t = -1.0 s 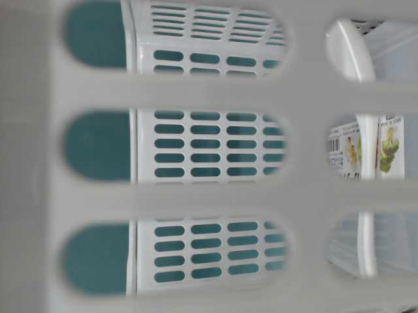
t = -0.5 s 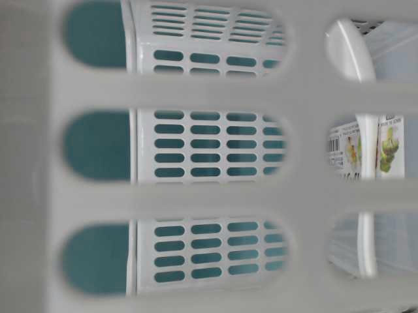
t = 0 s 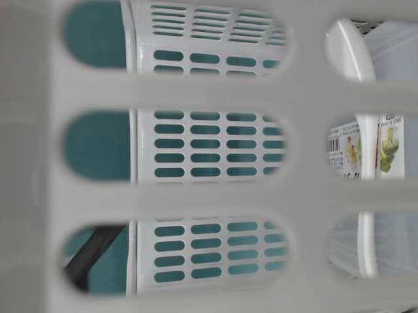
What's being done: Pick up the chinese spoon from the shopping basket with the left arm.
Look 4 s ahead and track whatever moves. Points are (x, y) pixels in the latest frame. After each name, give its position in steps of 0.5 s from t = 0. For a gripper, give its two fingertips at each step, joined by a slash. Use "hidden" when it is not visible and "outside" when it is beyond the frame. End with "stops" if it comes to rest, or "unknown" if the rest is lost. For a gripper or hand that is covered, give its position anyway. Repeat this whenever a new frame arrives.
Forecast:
white chinese spoon: (363, 142) (363, 142) (363, 142) (371, 142) (184, 136) hidden hidden hidden hidden
black robot gripper: (138, 207)/(145, 214) (270, 161)/(250, 193) (409, 158)/(406, 182) (400, 148)/(396, 162) (204, 140)/(202, 153) (135, 145)/(135, 156) (68, 150)/(70, 159) stops

